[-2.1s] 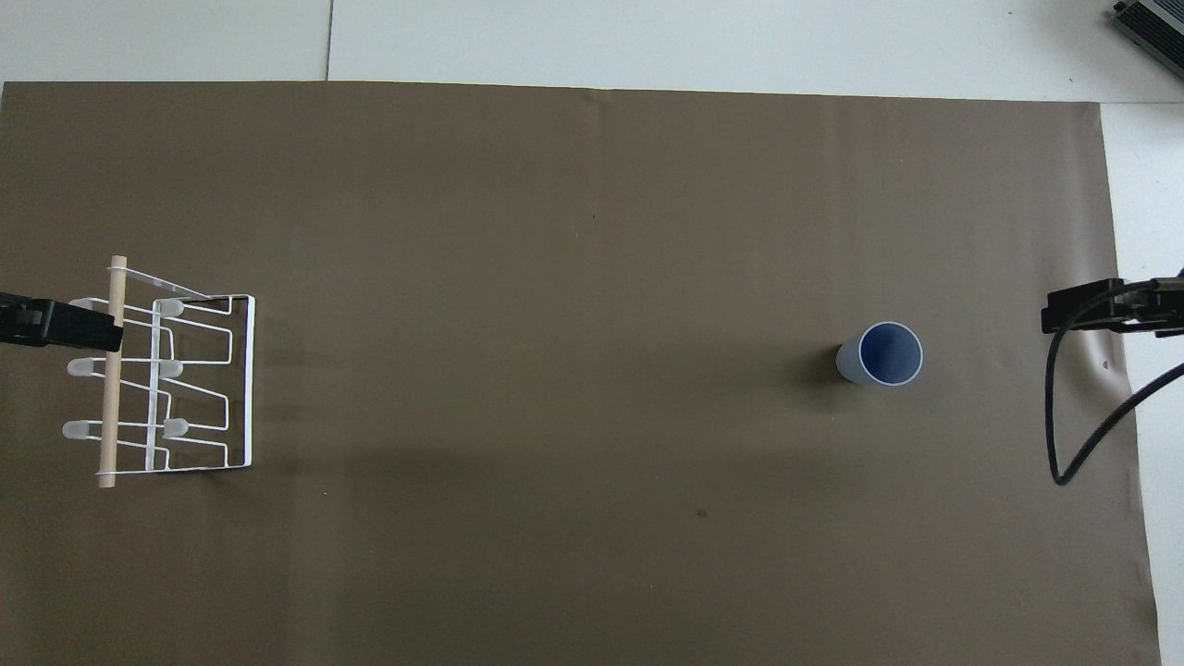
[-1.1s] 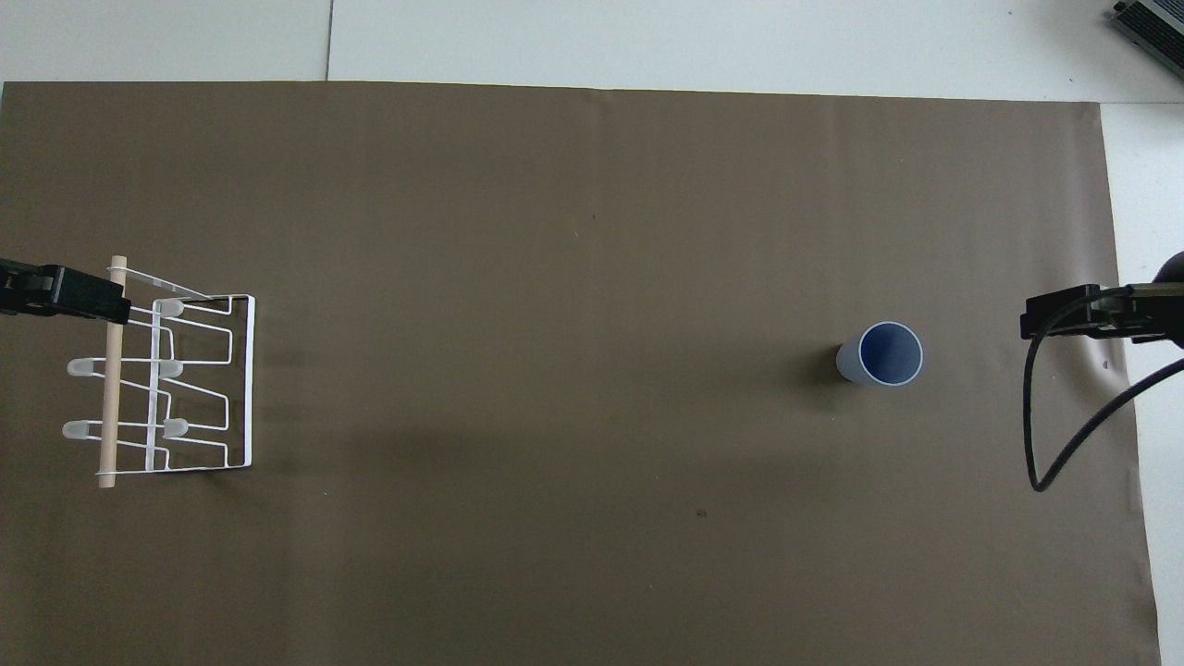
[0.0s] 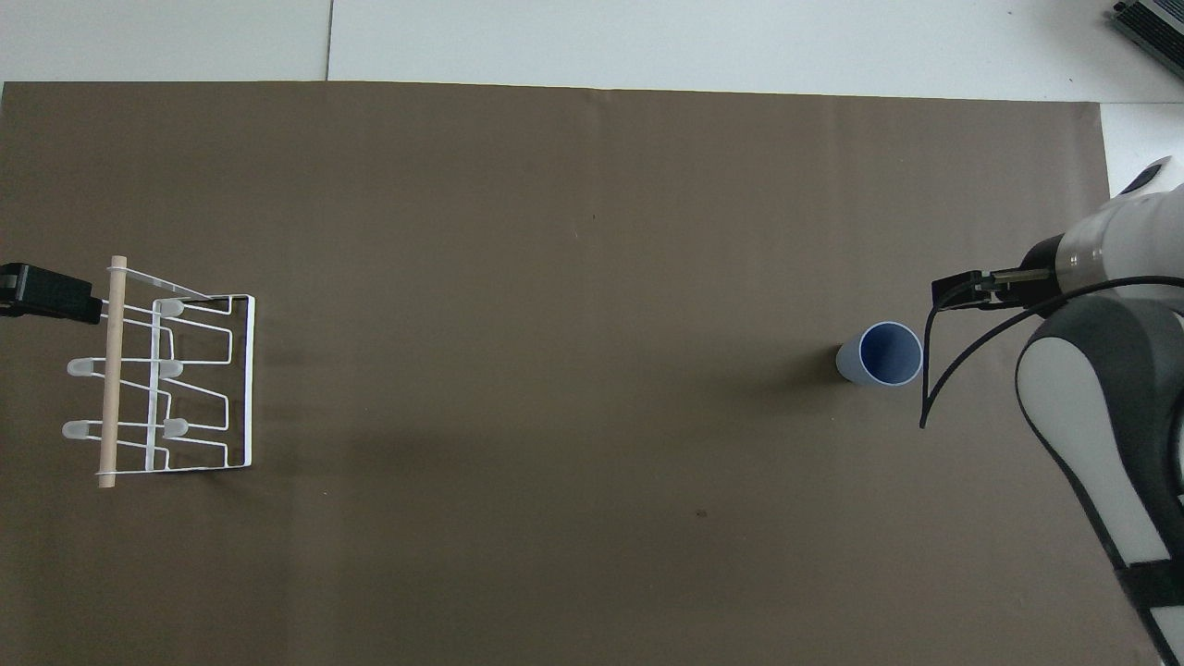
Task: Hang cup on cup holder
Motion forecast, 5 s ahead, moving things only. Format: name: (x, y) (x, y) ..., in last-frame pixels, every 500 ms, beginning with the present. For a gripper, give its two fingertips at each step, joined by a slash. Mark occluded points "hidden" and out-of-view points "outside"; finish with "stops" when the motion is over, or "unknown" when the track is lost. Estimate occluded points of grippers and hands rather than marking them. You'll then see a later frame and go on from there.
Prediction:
blue plastic cup: (881, 355) (881, 355) (881, 355) (878, 348) (883, 329) (810, 311) (690, 287) (581, 267) (532, 268) (521, 263) (520, 266)
left gripper: (100, 305)/(98, 316) (100, 305)/(98, 316) (100, 305)/(98, 316) (100, 305)/(98, 316) (100, 305)/(98, 316) (100, 305)/(98, 316) (111, 314)/(110, 325) (123, 318)/(121, 329) (217, 308)/(174, 352) (346, 281)/(279, 374) (412, 241)/(387, 365)
right gripper: (932, 290)/(934, 303) (889, 332)/(894, 345) (891, 341)/(895, 351) (890, 340)/(892, 347) (903, 318)/(905, 327) (843, 304)/(845, 313) (736, 291)/(737, 301) (634, 280)/(634, 291) (588, 282)/(588, 293) stops

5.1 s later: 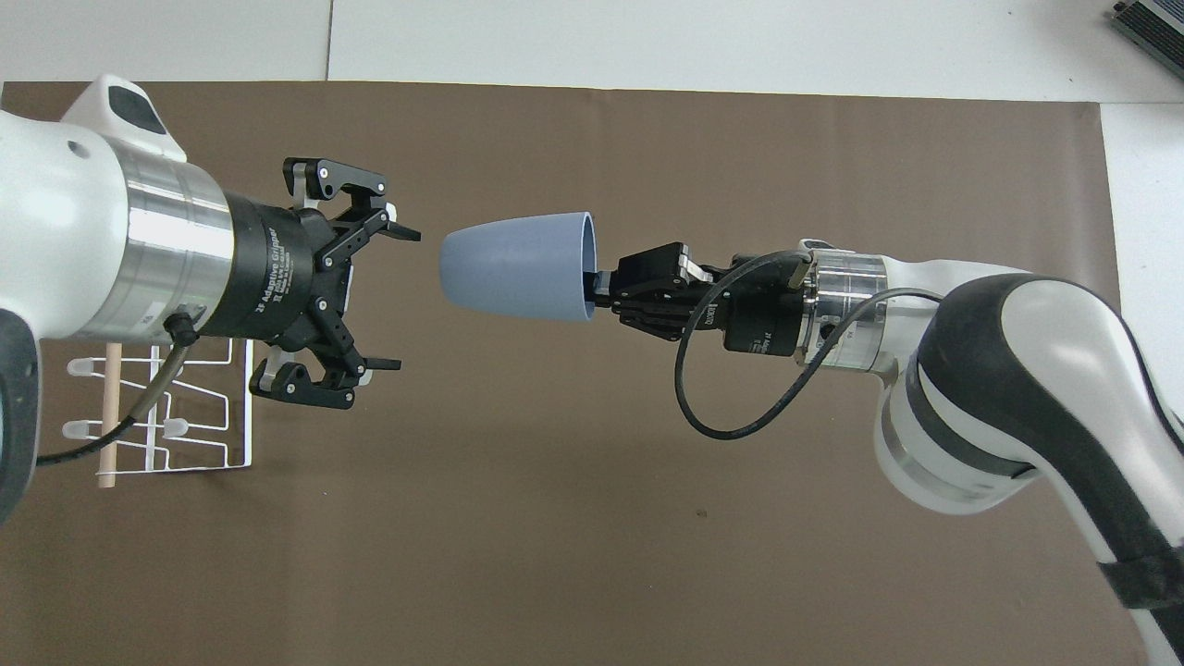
blue plastic cup: (520, 266) (520, 266) (520, 266) (526, 262) (527, 249) (506, 243) (471, 263) (406, 270) (304, 262) hidden hidden
left gripper: (420, 237)/(400, 364) (443, 208)/(448, 338) (480, 195)/(505, 322) (516, 208)/(538, 320) (528, 203)/(549, 306) (506, 198)/(526, 297) (467, 219)/(480, 309) (394, 227)/(401, 312) (293, 219)/(300, 302) (193, 210)/(189, 289) (149, 228)/(134, 302)
right gripper: (579, 281)/(579, 292) (579, 281)/(579, 292) (579, 281)/(579, 292) (583, 278)/(583, 289) (581, 273)/(581, 297) (593, 277)/(609, 315) (634, 305)/(678, 331) (693, 335)/(718, 345) (828, 319)/(835, 328) (968, 299)/(971, 310) (1033, 309)/(1035, 320)

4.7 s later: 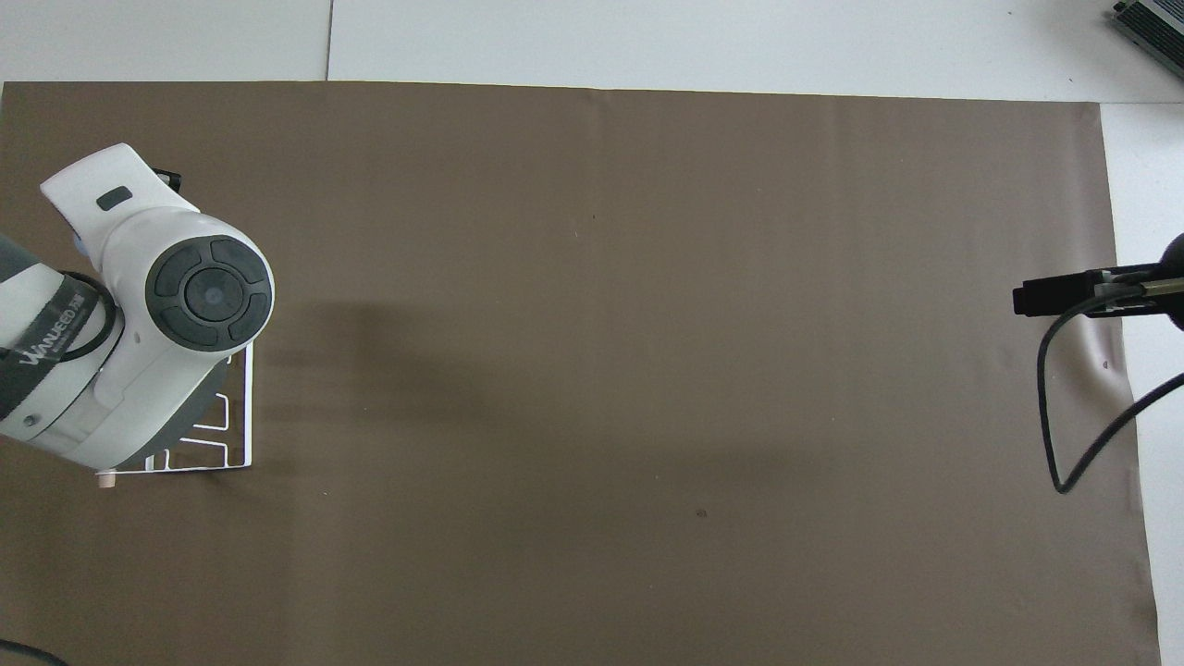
blue plastic cup: hidden hidden (117, 305) (117, 307) hidden hidden hidden (205, 322) stops
left gripper: (157, 207)/(146, 285) (143, 242)/(126, 313) (135, 270)/(115, 336) (135, 270)/(115, 338) (147, 252)/(109, 346) (234, 206)/(140, 252) (208, 223)/(159, 246) (160, 251)/(158, 267) (144, 265)/(141, 278) (135, 263)/(132, 276) (109, 262)/(107, 275)
right gripper: (1014, 296)/(1016, 307) (1045, 317)/(1047, 328) (1060, 329)/(1062, 340) (1049, 325)/(1049, 336) (1043, 327)/(1043, 338) (1040, 329)/(1040, 340) (1038, 332)/(1038, 343) (1035, 337)/(1035, 348) (1033, 340)/(1033, 352) (1026, 346)/(1027, 357) (1017, 355)/(1019, 366)

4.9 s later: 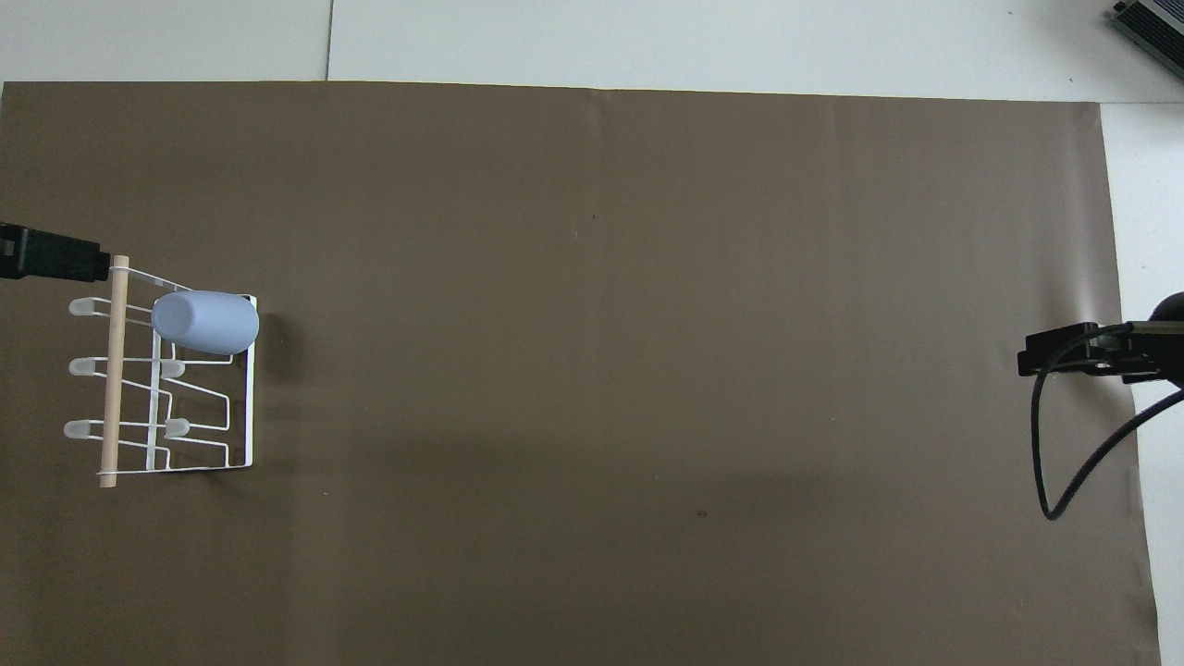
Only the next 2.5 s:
left gripper: (109, 261)/(107, 274) (110, 270)/(107, 283) (117, 284)/(113, 298) (118, 301)/(114, 315) (124, 304)/(121, 318) (146, 295)/(141, 309)
right gripper: (1018, 357)/(1019, 368) (1016, 346)/(1018, 357) (1006, 330)/(1007, 341) (997, 322)/(999, 333) stops

